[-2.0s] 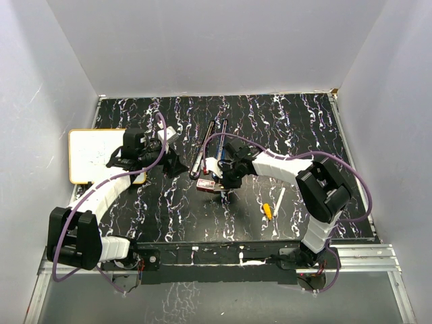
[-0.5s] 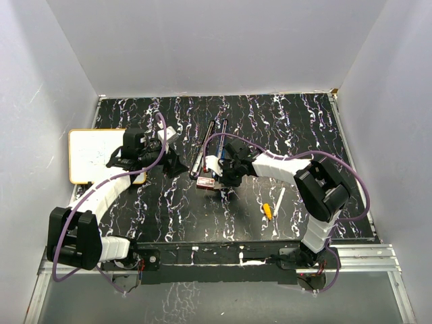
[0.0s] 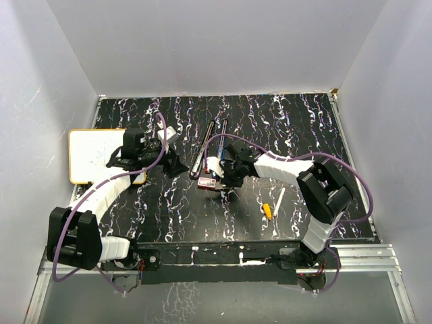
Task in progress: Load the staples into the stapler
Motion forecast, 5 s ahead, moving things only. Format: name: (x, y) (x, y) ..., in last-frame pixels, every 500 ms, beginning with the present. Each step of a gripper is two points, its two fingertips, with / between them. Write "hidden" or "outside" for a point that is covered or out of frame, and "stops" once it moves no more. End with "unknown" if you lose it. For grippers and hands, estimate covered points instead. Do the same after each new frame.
robot's left gripper: (180, 156)/(188, 168) (180, 156)/(188, 168) (180, 156)/(188, 168) (180, 156)/(188, 168) (180, 156)/(188, 168) (179, 156)/(188, 167) (179, 156)/(188, 167) (180, 155)/(189, 166) (185, 137)/(193, 146) (193, 121)/(198, 124) (199, 119)/(201, 122)
robot's right gripper: (227, 186)/(227, 185) (227, 187)/(227, 183) (228, 187)/(228, 183) (227, 187)/(227, 181) (227, 185)/(227, 181) (227, 186)/(228, 184) (226, 188)/(226, 185) (222, 183)/(223, 180) (220, 154)/(221, 152) (212, 139)/(212, 137) (206, 136)/(206, 135)

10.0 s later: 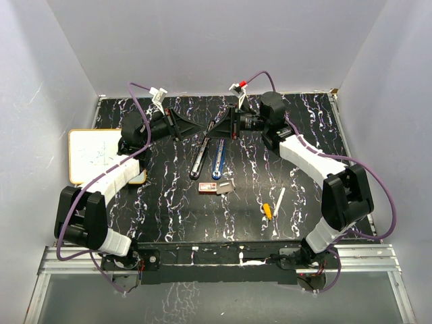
silver staple strip: (205, 132) (205, 132) (205, 132) (205, 132) (208, 134) (217, 148) hidden hidden hidden hidden hidden
robot's left gripper: (204, 126)/(205, 127) (204, 126)/(205, 127) (205, 126)/(205, 126) (204, 125)/(205, 126) (210, 127)/(211, 128) (219, 148)/(221, 148) (224, 153)/(226, 154) (218, 154)/(221, 155) stops
robot's right gripper: (206, 134)/(206, 133) (206, 133)/(206, 132) (206, 133)/(206, 132) (206, 135)/(207, 133) (235, 120)/(239, 118) (275, 128)/(281, 128) (277, 136)/(283, 135) (281, 136)/(287, 135) stops

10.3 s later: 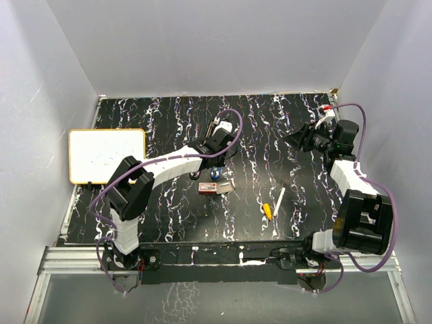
robot's left gripper: (215, 158)/(218, 159) (215, 158)/(218, 159) (215, 159)/(218, 160) (215, 159)/(218, 160) (215, 159)/(218, 160) (215, 159)/(218, 160) (215, 160)/(218, 161) (214, 163)/(217, 163) (214, 163)/(217, 164) (213, 163)/(222, 165) (215, 152)/(229, 162)

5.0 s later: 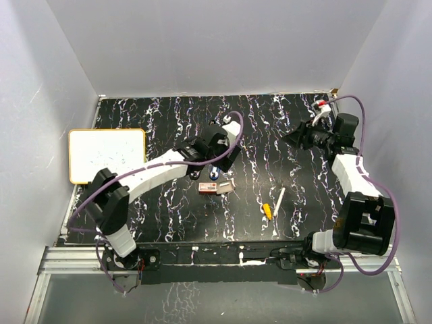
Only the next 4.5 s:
robot's left gripper: (215, 150)/(229, 161) (173, 130)/(195, 140) (151, 127)/(174, 132) (149, 122)/(173, 127) (150, 124)/(173, 129) (149, 125)/(172, 130) (149, 125)/(172, 130) (151, 126)/(173, 131) stops
robot's right gripper: (281, 138)/(288, 135) (244, 165)/(249, 155) (225, 190)/(226, 183) (224, 188)/(225, 182) (225, 186)/(226, 181) (224, 186)/(224, 182) (224, 185)/(224, 183) (224, 186)/(224, 185) (222, 183)/(223, 180) (223, 184)/(224, 179)

